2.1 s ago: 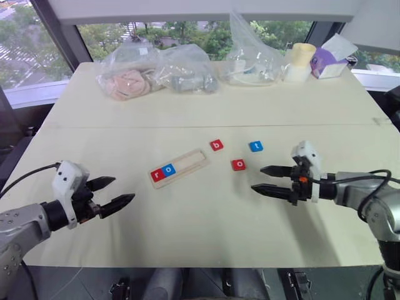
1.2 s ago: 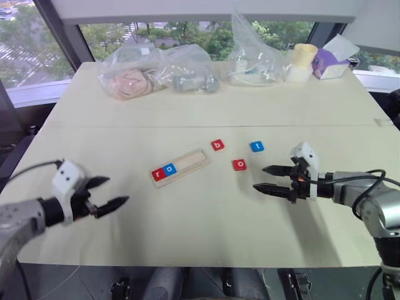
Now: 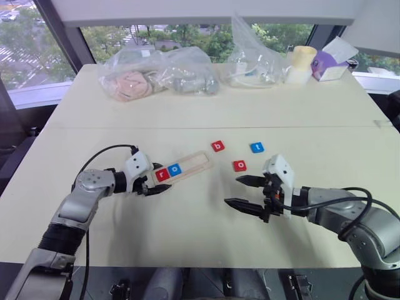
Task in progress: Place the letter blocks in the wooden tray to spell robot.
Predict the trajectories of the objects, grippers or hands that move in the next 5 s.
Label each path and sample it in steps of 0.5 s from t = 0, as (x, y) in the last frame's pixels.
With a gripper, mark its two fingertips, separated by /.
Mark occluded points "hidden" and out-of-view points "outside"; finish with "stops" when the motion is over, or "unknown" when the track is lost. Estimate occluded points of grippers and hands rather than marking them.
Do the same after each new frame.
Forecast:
wooden tray: (182, 170) (184, 183) (186, 190) (185, 189) (184, 188) stops
red letter r block: (162, 175) (165, 182) (166, 187) (165, 188) (164, 188) stops
blue letter o block: (174, 169) (181, 180) (183, 187) (182, 186) (181, 186) stops
red letter b block: (217, 146) (218, 146) (215, 146) (212, 145) (213, 142) (218, 144) (242, 159) (255, 171) hidden (239, 182) (238, 182)
red letter o block: (239, 166) (240, 166) (237, 165) (233, 164) (231, 164) (230, 164) stops
blue letter t block: (257, 148) (257, 148) (254, 147) (249, 145) (248, 145) (246, 144) stops
left gripper: (163, 166)/(172, 185) (168, 173)/(169, 195) (172, 177)/(170, 202) (168, 173)/(171, 199) (149, 162)/(159, 185) (140, 156)/(155, 177) (151, 159)/(163, 183) (162, 162)/(172, 187) (160, 163)/(170, 187) (159, 165)/(168, 189) (158, 171)/(165, 199)
right gripper: (235, 179)/(224, 200) (244, 175)/(232, 195) (246, 159)/(231, 175) (241, 139)/(223, 151) (227, 137)/(215, 148) (223, 139)/(215, 149) (246, 156)/(239, 165) (256, 168)/(248, 178) (245, 169)/(233, 183) (244, 168)/(232, 189) (249, 172)/(242, 192)

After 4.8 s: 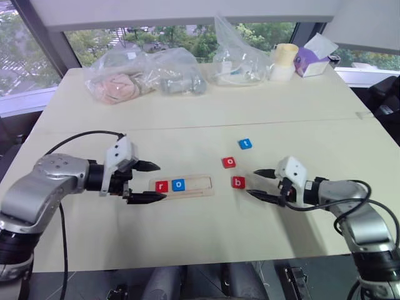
red letter b block: (238, 182) (237, 182) (223, 173) (202, 179) (192, 183) (186, 184) (185, 188) (184, 189) (184, 189) (187, 183) (185, 179)
left gripper: (161, 169)/(168, 196) (153, 176)/(161, 203) (147, 186)/(156, 212) (138, 183)/(148, 208) (137, 181)/(148, 206) (137, 180)/(149, 205) (138, 178)/(149, 202) (139, 176)/(150, 200) (132, 175)/(142, 199) (133, 178)/(142, 202) (136, 177)/(145, 202)
right gripper: (253, 172)/(246, 191) (242, 171)/(237, 195) (226, 166)/(223, 182) (204, 171)/(202, 185) (194, 176)/(193, 189) (190, 176)/(187, 190) (183, 150)/(178, 174) (197, 165)/(188, 193) (206, 184)/(194, 212) (208, 172)/(198, 200) (205, 158)/(194, 184)

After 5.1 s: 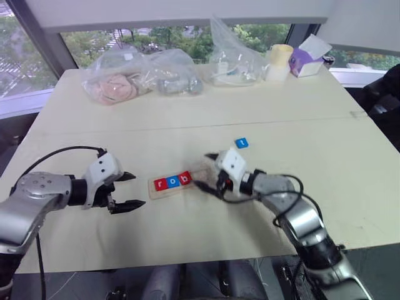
red letter o block: hidden hidden hidden (227, 162) (227, 162) (235, 156) (239, 175) (236, 178) (237, 179) (232, 175) (218, 171)
left gripper: (136, 177)/(146, 202) (136, 180)/(146, 205) (138, 177)/(149, 201) (144, 163)/(156, 186) (148, 159)/(160, 182) (147, 162)/(159, 184) (154, 162)/(163, 187) (156, 164)/(163, 191) (159, 175)/(161, 206) (156, 175)/(160, 206) (150, 174)/(156, 202)
right gripper: (204, 155)/(193, 181) (207, 149)/(195, 173) (198, 149)/(188, 175) (242, 131)/(221, 142) (233, 150)/(213, 163) (238, 150)/(228, 160) (244, 167)/(229, 172) (258, 161)/(245, 179) (243, 168)/(241, 192) (233, 166)/(230, 183) (219, 165)/(217, 178)

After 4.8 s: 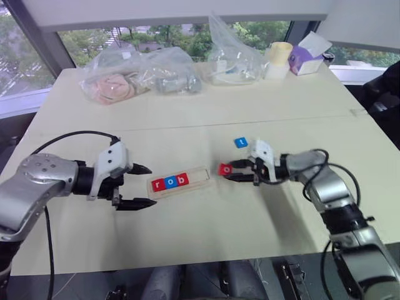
red letter o block: (225, 169) (207, 173) (195, 175) (194, 175) (194, 175) (192, 174) stops
blue letter t block: (241, 142) (241, 142) (241, 142) (242, 143) (244, 144) (243, 147) (245, 165) (245, 173) (242, 175) (241, 176) (229, 174)
left gripper: (152, 172)/(157, 202) (147, 175)/(155, 203) (145, 176)/(154, 202) (148, 170)/(157, 197) (152, 154)/(163, 180) (155, 142)/(168, 166) (158, 147)/(170, 172) (162, 153)/(173, 178) (166, 160)/(173, 187) (164, 165)/(172, 193) (161, 166)/(170, 192)
right gripper: (227, 164)/(224, 177) (207, 167)/(206, 180) (194, 164)/(194, 182) (213, 140)/(206, 160) (245, 125)/(228, 135) (246, 141)/(234, 149) (249, 159)/(238, 168) (251, 165)/(241, 179) (251, 165)/(250, 189) (244, 163)/(250, 189) (230, 162)/(236, 184)

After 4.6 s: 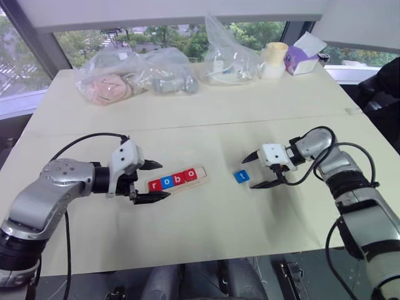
wooden tray: (177, 182) (176, 182) (174, 182) (174, 181) (174, 182) (170, 182) (166, 185) stops
red letter r block: (155, 186) (154, 186) (153, 186) (151, 186) (149, 185) (147, 186) (143, 187) (149, 196) stops
blue letter o block: (167, 182) (166, 182) (165, 182) (163, 182) (162, 182) (159, 182) (155, 183) (159, 189) stops
red letter b block: (179, 179) (178, 179) (176, 179) (175, 178) (173, 178) (171, 179) (167, 180) stops
red letter o block: (190, 175) (189, 175) (188, 175) (187, 174) (185, 175) (182, 175) (178, 177) stops
blue letter t block: (241, 176) (226, 173) (211, 170) (200, 168) (196, 170) (193, 172) (190, 175) (188, 169) stops
left gripper: (163, 166)/(171, 194) (160, 166)/(169, 192) (157, 165)/(167, 190) (156, 165)/(166, 190) (155, 165)/(166, 189) (157, 163)/(168, 187) stops
right gripper: (241, 163)/(249, 188) (227, 162)/(233, 182) (213, 161)/(216, 177) (203, 160)/(204, 173) (198, 162)/(199, 175) (195, 164)/(196, 178) (192, 167)/(193, 181) (189, 156)/(190, 178) (194, 147)/(192, 172) (193, 141)/(191, 166) (194, 138)/(191, 164)

